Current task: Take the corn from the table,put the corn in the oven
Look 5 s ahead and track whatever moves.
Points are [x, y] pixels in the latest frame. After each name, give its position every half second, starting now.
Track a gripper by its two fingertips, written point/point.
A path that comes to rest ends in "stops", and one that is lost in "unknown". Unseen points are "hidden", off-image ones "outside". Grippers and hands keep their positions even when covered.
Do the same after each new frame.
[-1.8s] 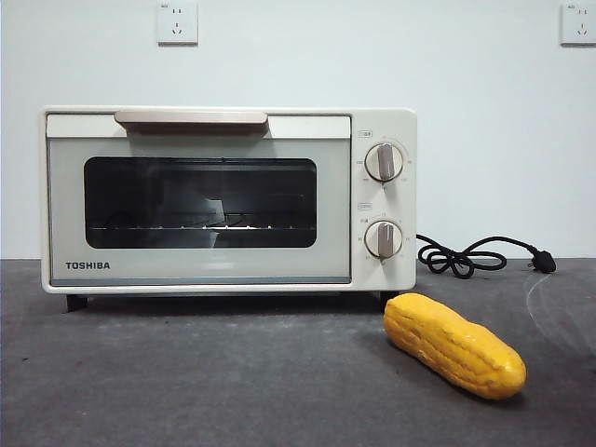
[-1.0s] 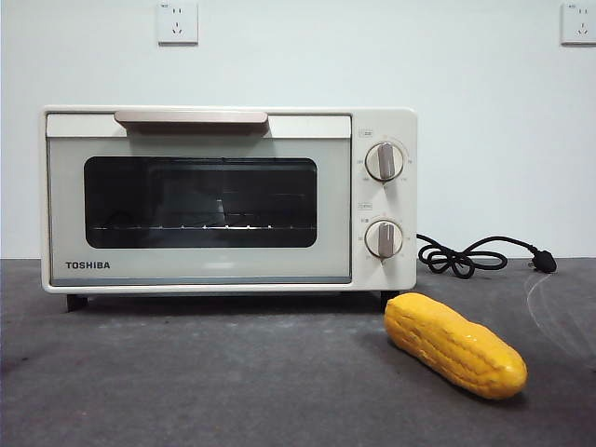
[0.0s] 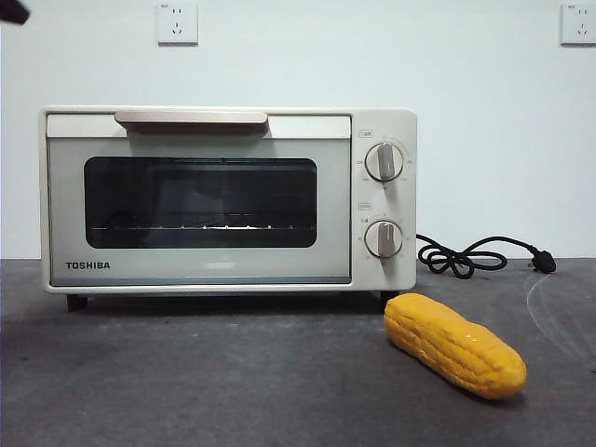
yellow corn cob: [454, 345] [454, 345] [454, 345] [454, 345] [409, 285] [294, 124] hidden hidden hidden hidden hidden
oven door with glass window: [199, 198] [199, 198] [199, 198] [199, 198] [199, 198] [199, 198] [199, 198] [199, 198] [199, 198] [193, 199] [184, 217]
left gripper: [22, 22]/[29, 13] [86, 16]/[95, 8] [100, 34]/[110, 26] [100, 35]/[110, 27] [116, 35]/[125, 28] [149, 44]/[155, 38] [169, 64]/[175, 58] [182, 92]/[187, 87] [178, 112]/[184, 108] [160, 126]/[167, 122] [117, 165]/[128, 161]
right gripper: outside [457, 15]/[484, 63] [381, 159]/[473, 216] [396, 321]/[493, 333] [378, 293]/[437, 282] [263, 128]/[323, 115] outside outside outside outside outside

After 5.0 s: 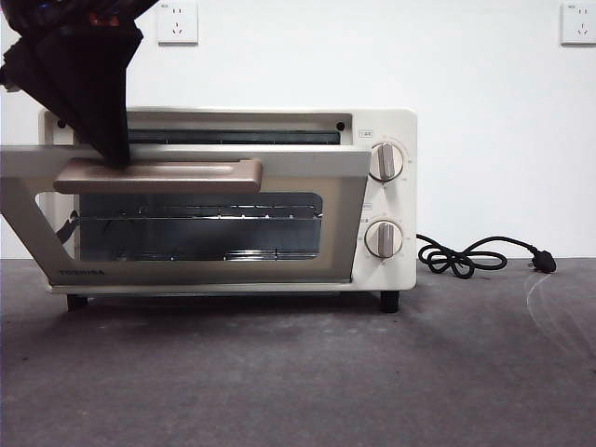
yellow corn cob: hidden hidden hidden [185, 129] [183, 184] [199, 218] stops
oven door with glass window: [184, 213] [186, 307] stops
left gripper: [117, 169]/[128, 165] [116, 83]/[129, 78] outside outside outside outside outside outside outside [1, 49]/[3, 41] outside
right gripper: outside outside outside [173, 149]/[207, 122] [181, 206]/[204, 174] [193, 236]/[216, 196] [170, 229]/[217, 162] [211, 112]/[247, 75] [241, 24]/[269, 8] outside outside

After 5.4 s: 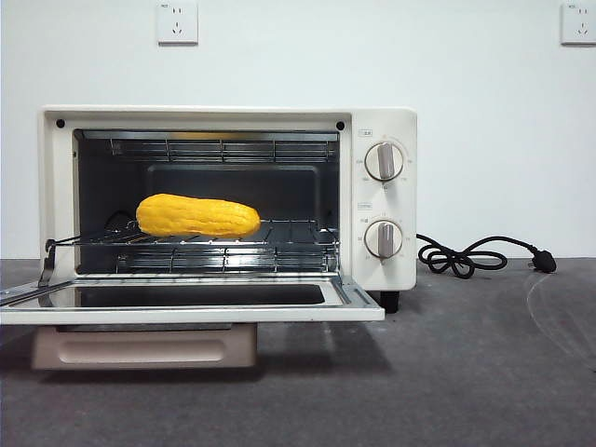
yellow corn cob: [198, 217] [198, 217] [198, 217] [205, 214] [215, 209] stops
oven door with glass window: [186, 305] [186, 305] [186, 304] [191, 263] [198, 198] stops
right gripper: outside outside outside outside outside outside [460, 1]/[469, 4] [462, 3]/[472, 7] [463, 4]/[474, 8] [464, 6]/[475, 9] [475, 14]/[485, 18]

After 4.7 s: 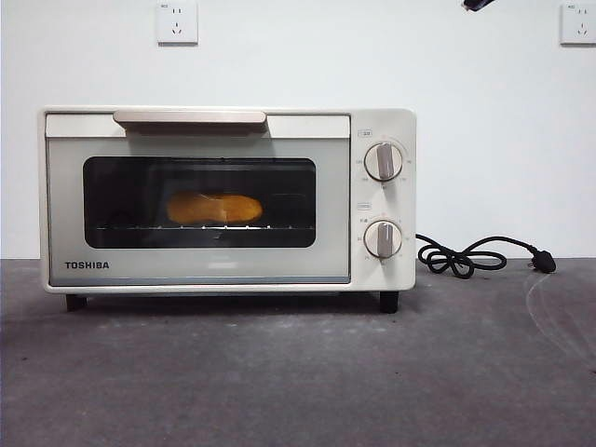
right gripper: [465, 7]/[475, 10] [481, 19]/[492, 23] [492, 26]/[504, 31] [496, 28]/[507, 33] [496, 28]/[508, 34] [496, 28]/[508, 34] [496, 28]/[508, 34] [496, 28]/[508, 34] outside outside outside

